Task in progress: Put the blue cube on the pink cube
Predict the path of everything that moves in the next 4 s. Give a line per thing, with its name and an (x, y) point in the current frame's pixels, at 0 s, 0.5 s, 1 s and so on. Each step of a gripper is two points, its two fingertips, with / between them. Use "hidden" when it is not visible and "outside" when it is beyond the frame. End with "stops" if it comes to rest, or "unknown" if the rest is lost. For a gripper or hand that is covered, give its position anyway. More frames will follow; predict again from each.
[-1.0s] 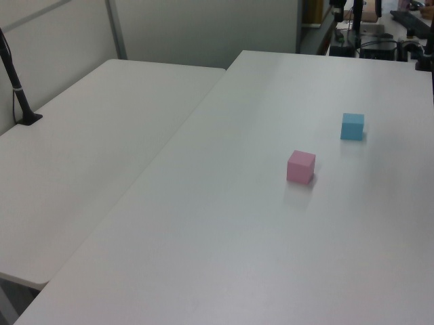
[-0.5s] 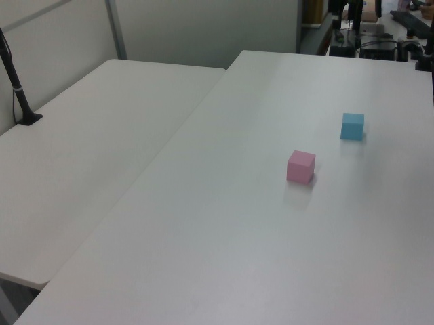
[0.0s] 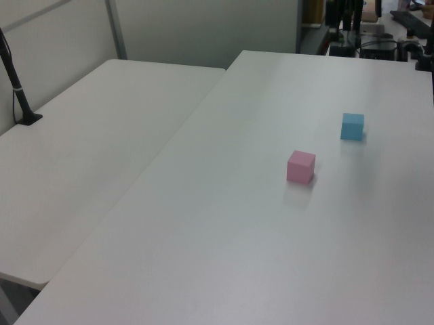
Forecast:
blue cube: (353, 127) (353, 127) (353, 127) (353, 127) (352, 126) (335, 97) (309, 118) (304, 142) (307, 148)
gripper: (347, 31)/(335, 41) (336, 80)/(332, 95) (350, 92)/(349, 108) (352, 110)/(353, 127) (353, 121)/(354, 131) (338, 91)/(335, 100) (313, 112)/(310, 123) (306, 135)/(305, 147) (309, 140)/(308, 152)

